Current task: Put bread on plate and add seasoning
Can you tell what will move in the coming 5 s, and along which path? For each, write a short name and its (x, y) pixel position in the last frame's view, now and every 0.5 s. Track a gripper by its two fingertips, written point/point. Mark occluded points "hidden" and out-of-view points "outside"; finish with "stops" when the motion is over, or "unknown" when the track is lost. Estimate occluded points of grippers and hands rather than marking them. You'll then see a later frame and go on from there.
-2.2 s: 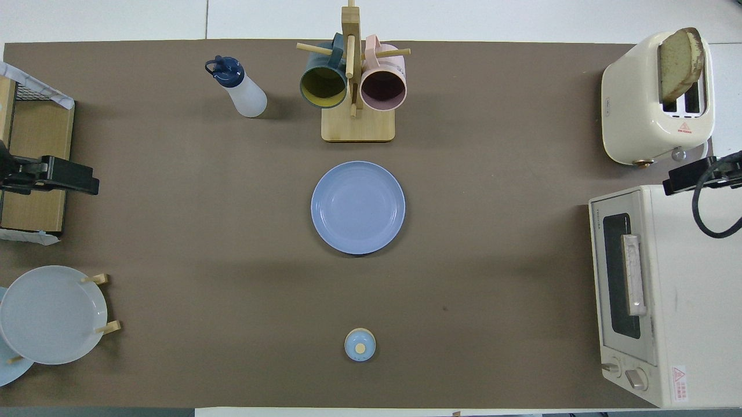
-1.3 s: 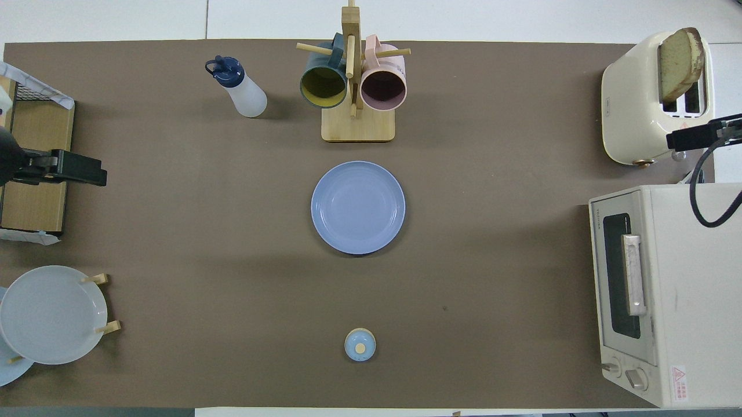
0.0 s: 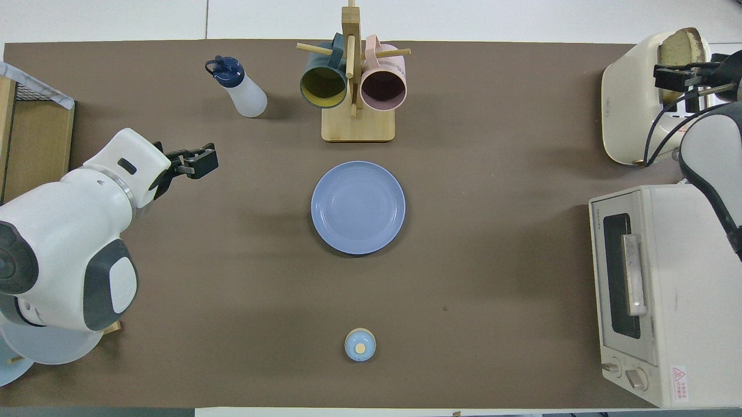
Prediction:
slice of bread: (681, 68) (679, 67) (672, 69) (625, 92) (548, 119) (451, 144) (393, 168) (348, 194) (342, 206) (351, 208) (360, 209)
seasoning bottle with blue cap: (239, 88) (239, 88) (239, 88) (239, 88) (239, 88) (239, 88) (239, 88) (239, 88) (239, 88) (233, 83) (221, 74)
robot's left gripper: (208, 145)/(159, 145) (239, 142)/(195, 140) (266, 147)/(226, 144) (271, 126)/(230, 128) (271, 114)/(231, 118) (266, 101)/(226, 105) (265, 90)/(225, 95) (265, 88)/(225, 92) (264, 88)/(224, 92) (249, 82)/(226, 84) (234, 74)/(215, 77)
robot's right gripper: (714, 57)/(660, 68) (700, 55)/(659, 64) (681, 61)/(675, 63) (689, 67)/(685, 69) (563, 95)/(558, 96) (459, 123)/(455, 124) (400, 151)/(396, 151) (352, 181)/(348, 181) (348, 192)/(345, 192) (355, 198)/(352, 198) (372, 199)/(369, 199)

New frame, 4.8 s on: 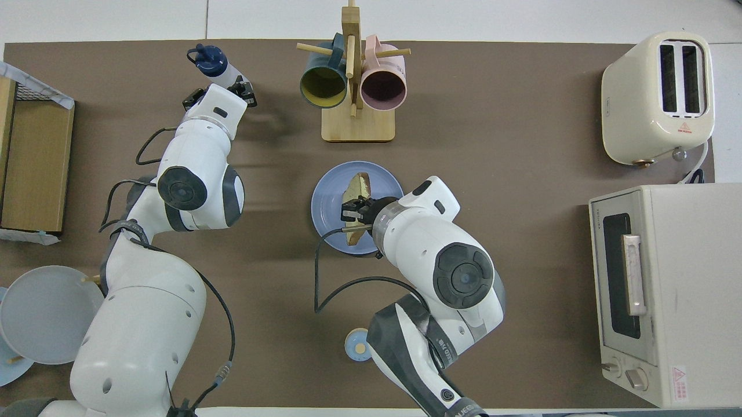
slice of bread: (356, 209) (368, 209) (373, 210) (377, 210) (377, 210) (377, 210) (377, 210) (377, 210) hidden hidden hidden
seasoning bottle with blue cap: (224, 76) (217, 69) (198, 50) (188, 64) (177, 119) (210, 194) (248, 227) (265, 243) (267, 252) stops
robot's left gripper: (239, 77)/(217, 80) (232, 69)/(212, 71) (214, 56)/(193, 57) (203, 77)/(180, 73) (185, 142)/(165, 127) (208, 216)/(196, 194) (241, 247)/(236, 221) (258, 265)/(255, 238) stops
robot's right gripper: (364, 200)/(361, 200) (386, 200)/(383, 200) (402, 204)/(373, 203) (411, 184)/(365, 179) (402, 175)/(352, 160) (417, 191)/(372, 159) (376, 222)/(331, 180) (363, 237)/(314, 202) (346, 241)/(298, 215) (330, 246)/(292, 228) (316, 244)/(288, 232)

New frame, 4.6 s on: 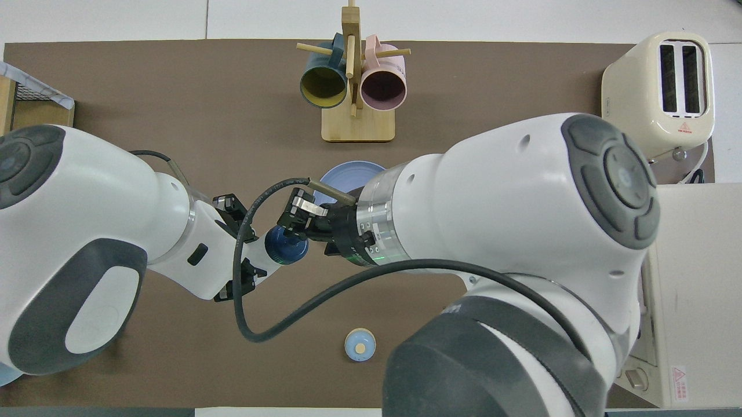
seasoning bottle with blue cap: (267, 255) (266, 255) (264, 255) (263, 253) (263, 249) (261, 244) (262, 250) (262, 251) (258, 247) (242, 235) (241, 219)
robot's left gripper: (259, 270)/(257, 243) (259, 270)/(257, 243) (258, 270)/(257, 243) (257, 269)/(256, 242) (258, 266)/(256, 239) (258, 262)/(256, 235) (259, 266)/(257, 238) (259, 267)/(257, 240) (252, 262)/(250, 235) (234, 250)/(232, 223) (233, 237)/(230, 212)
robot's right gripper: (329, 245)/(292, 228) (315, 243)/(287, 230) (309, 237)/(292, 229) (304, 234)/(297, 231) (303, 226)/(296, 222) (297, 214)/(291, 210) (311, 199)/(306, 194) (350, 202)/(322, 179) (459, 187)/(407, 167) (610, 179)/(549, 175) (669, 190)/(605, 190)

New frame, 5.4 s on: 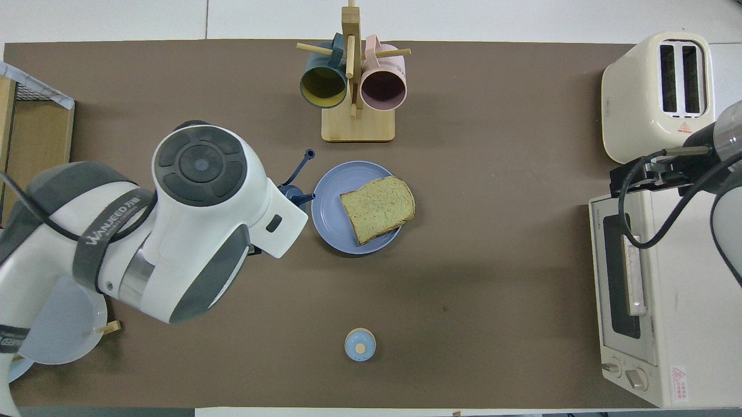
seasoning bottle with blue cap: (262, 206) hidden hidden (278, 190) (275, 193) (276, 195) (290, 196) (282, 192) (280, 190) (290, 194) (276, 183)
robot's left gripper: (251, 225)/(247, 201) (267, 214)/(263, 192) (280, 198)/(277, 177) (268, 193)/(267, 171) (254, 195)/(253, 172) (252, 198)/(252, 176) (269, 198)/(272, 176) (261, 195)/(265, 173) (257, 188)/(261, 167) (282, 201)/(287, 180) (256, 185)/(259, 164)

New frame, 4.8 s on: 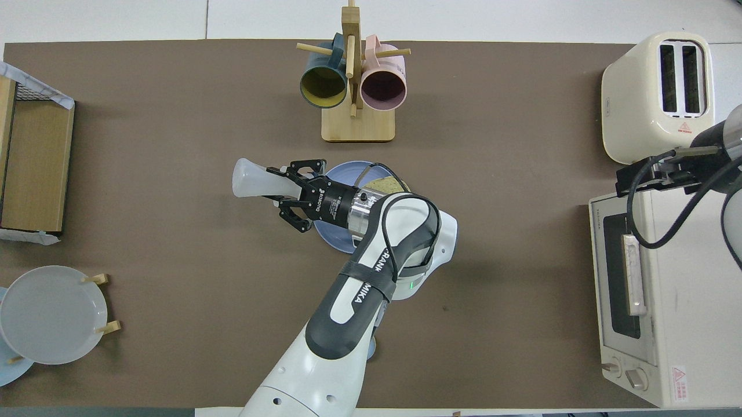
seasoning bottle with blue cap: (282, 190) (264, 170) hidden hidden (227, 75) (223, 76) (232, 85) (234, 90) stops
robot's left gripper: (264, 191)/(268, 170) (252, 176)/(252, 154) (233, 158)/(225, 135) (217, 124)/(197, 106) (232, 89)/(209, 82) (245, 83)/(224, 83) (244, 88)/(224, 87) (245, 93)/(226, 91) (244, 93)/(226, 91) (251, 97)/(210, 93) (251, 104)/(210, 100)

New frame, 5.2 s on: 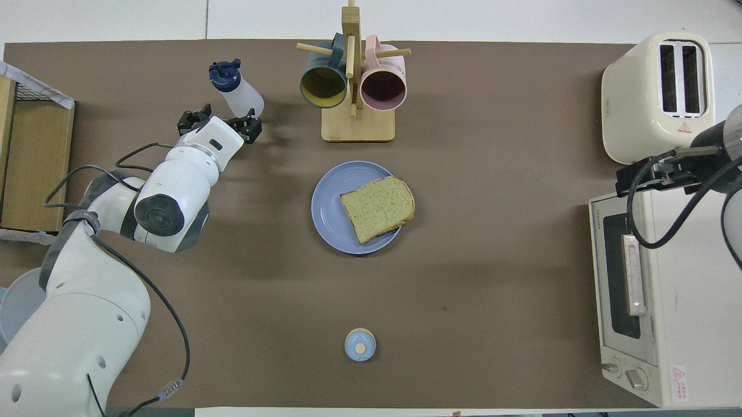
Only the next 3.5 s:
robot's left gripper: (249, 110)/(209, 106) (264, 140)/(219, 136) (239, 169)/(186, 169) (167, 176)/(100, 174) (92, 192)/(25, 188) (98, 193)/(32, 190) (89, 194)/(22, 191) (94, 203)/(28, 200)

